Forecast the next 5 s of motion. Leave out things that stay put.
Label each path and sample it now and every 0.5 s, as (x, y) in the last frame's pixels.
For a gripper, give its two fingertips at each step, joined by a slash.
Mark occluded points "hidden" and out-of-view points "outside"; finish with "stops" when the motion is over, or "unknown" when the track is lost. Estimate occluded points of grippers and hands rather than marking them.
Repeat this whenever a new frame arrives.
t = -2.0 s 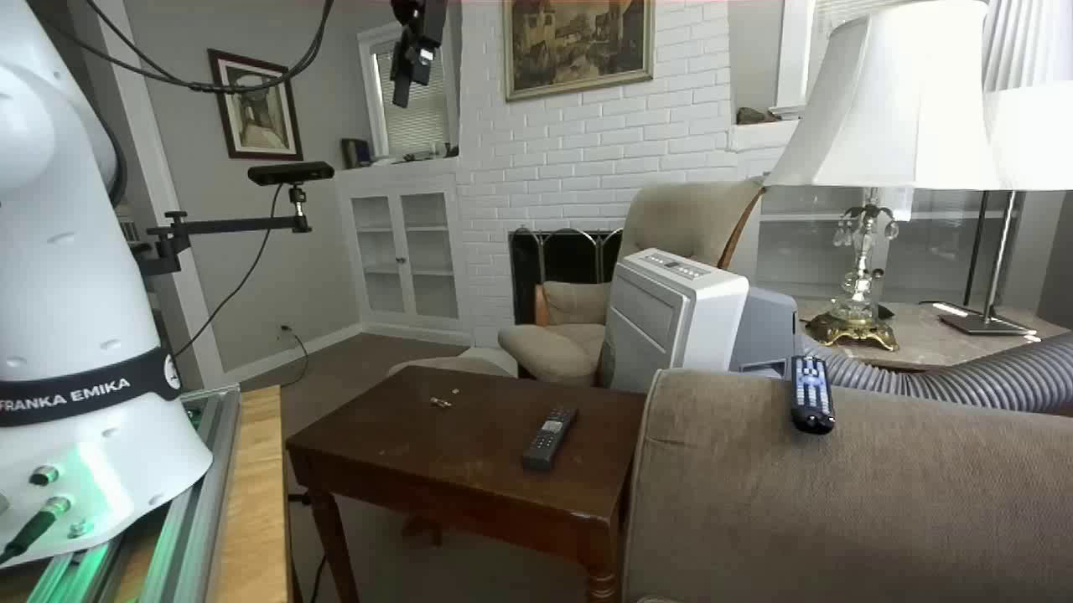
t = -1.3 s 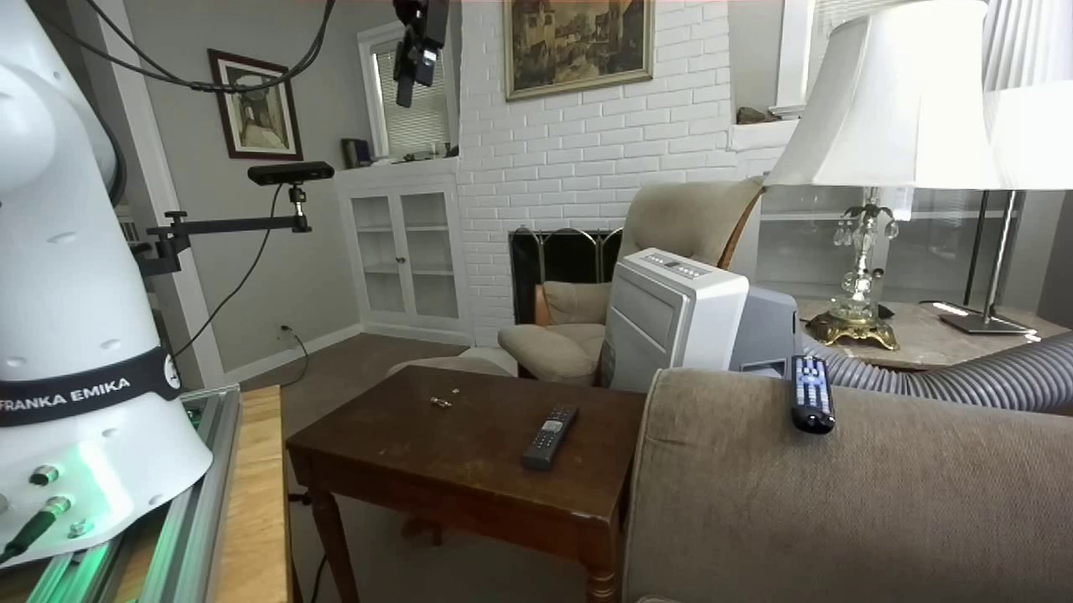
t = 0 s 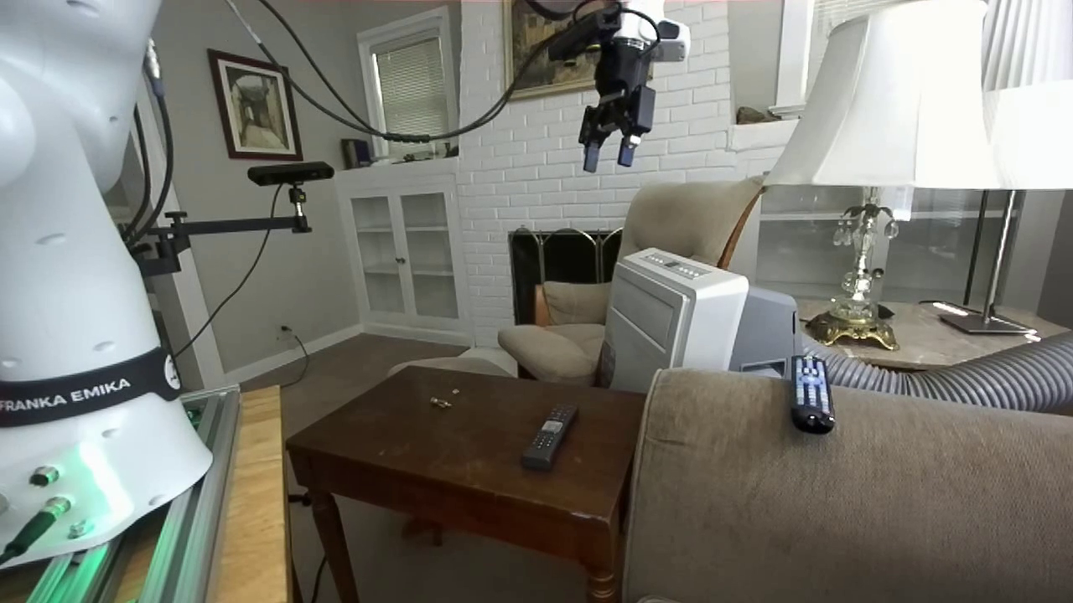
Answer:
gripper: (625, 165)/(593, 172) (695, 181)/(656, 190) (697, 178)/(657, 188) (731, 190)/(686, 196) (791, 252)/(730, 248) (802, 291)/(740, 281) (825, 289)/(758, 282) (826, 335)/(756, 322) (857, 339)/(784, 333) (866, 360)/(793, 356) (863, 373)/(790, 367)

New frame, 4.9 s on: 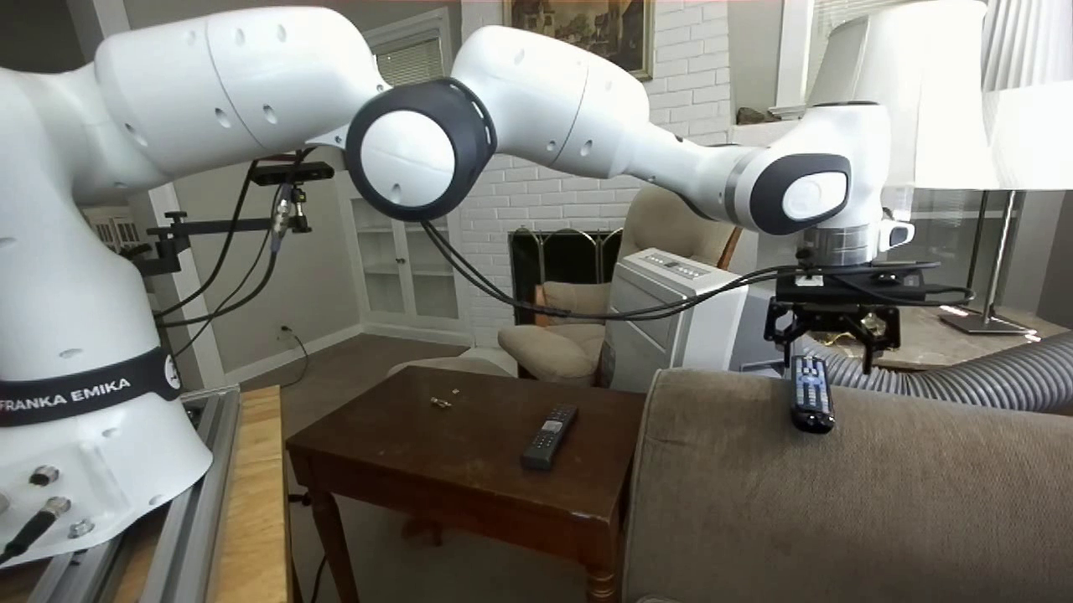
black remote with blue buttons: (811, 394) (811, 394) (811, 394) (811, 394) (811, 394) (811, 394) (797, 391) (806, 377) (820, 362) (818, 350) (811, 340)
gripper: (864, 372)/(791, 366) (858, 380)/(786, 373) (877, 362)/(804, 362) (872, 366)/(801, 367) (855, 378)/(784, 375) (843, 402)/(774, 396) (819, 403)/(775, 399) (815, 401)/(780, 398) (836, 381)/(800, 380) (858, 357)/(820, 356) (840, 358)/(803, 358)

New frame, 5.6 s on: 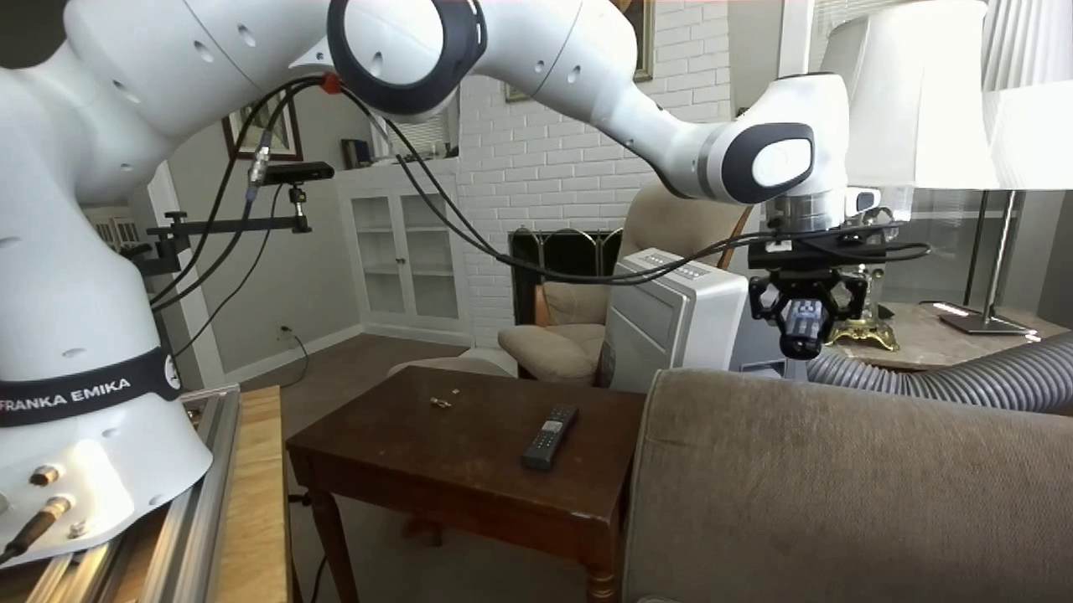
black remote with blue buttons: (803, 327) (769, 318) (764, 319) (757, 326) (687, 338) (617, 351) (576, 370) (574, 382) (590, 402) (575, 421) (580, 433)
gripper: (824, 343)/(788, 342) (790, 336)/(755, 333) (787, 336)/(752, 334) (780, 343)/(746, 343) (711, 358)/(680, 357) (632, 363)/(604, 360) (586, 380)/(561, 378) (590, 383)/(564, 382) (615, 408)/(588, 410) (596, 427)/(570, 427) (596, 435)/(571, 435)

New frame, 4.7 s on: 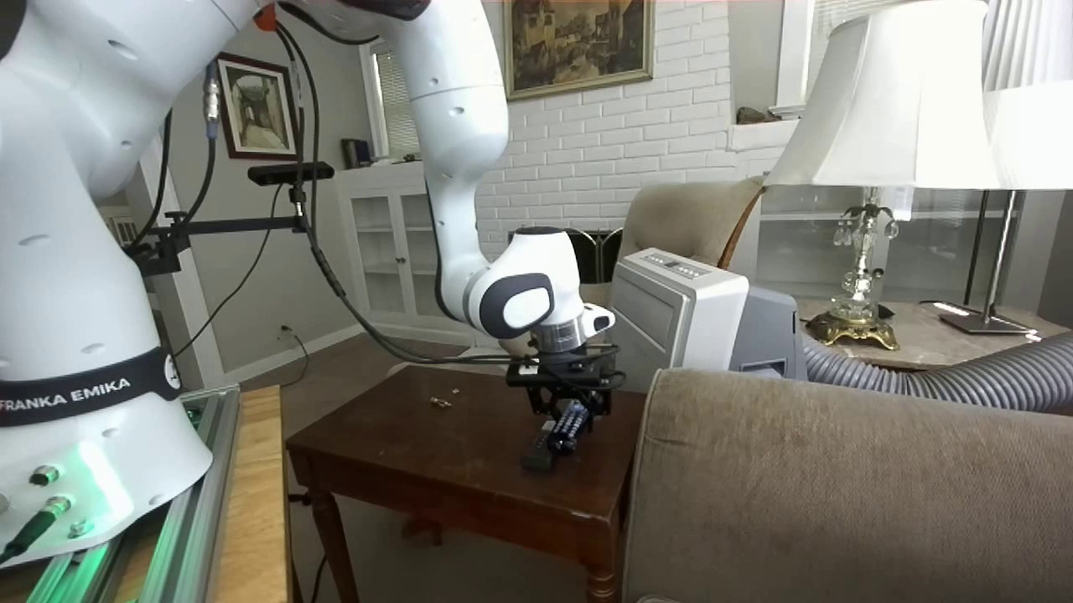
black remote with blue buttons: (570, 427) (584, 436) (592, 444) stops
gripper: (590, 430)/(564, 429) (602, 438)/(578, 437) (609, 445)/(584, 445) (625, 438)/(578, 437) (609, 396)/(564, 395) (610, 337)/(566, 336) (615, 297)/(577, 291) (650, 268)/(612, 268) (651, 270)/(613, 269) (656, 257)/(624, 255) (669, 246)/(643, 242)

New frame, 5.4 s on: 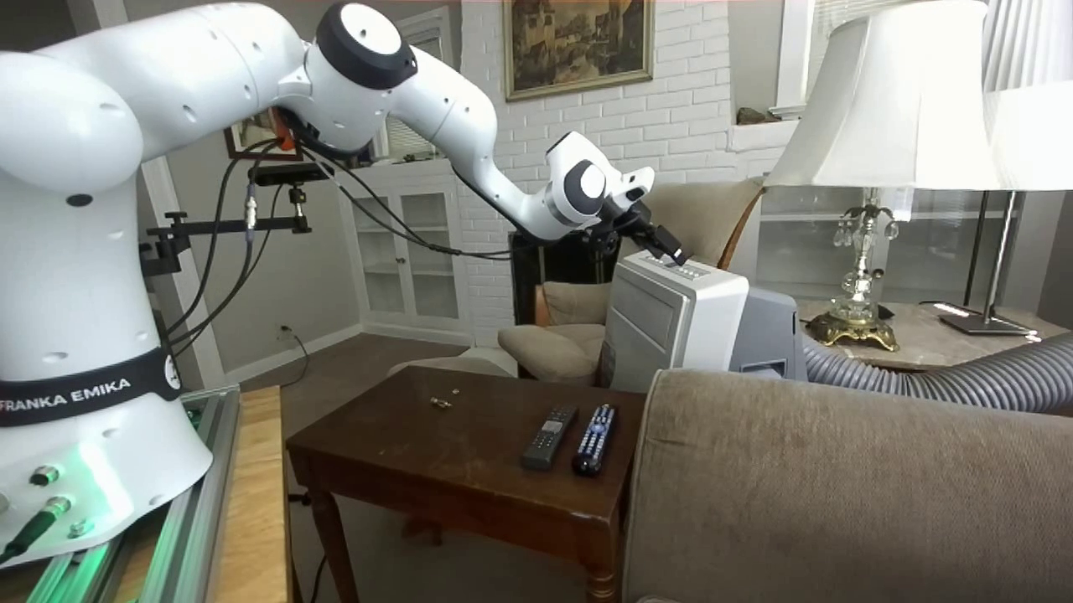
gripper: (681, 260)/(660, 254) (688, 265)/(676, 260) (694, 254)/(692, 254) (702, 261)/(702, 261) (699, 259)/(699, 259) stops

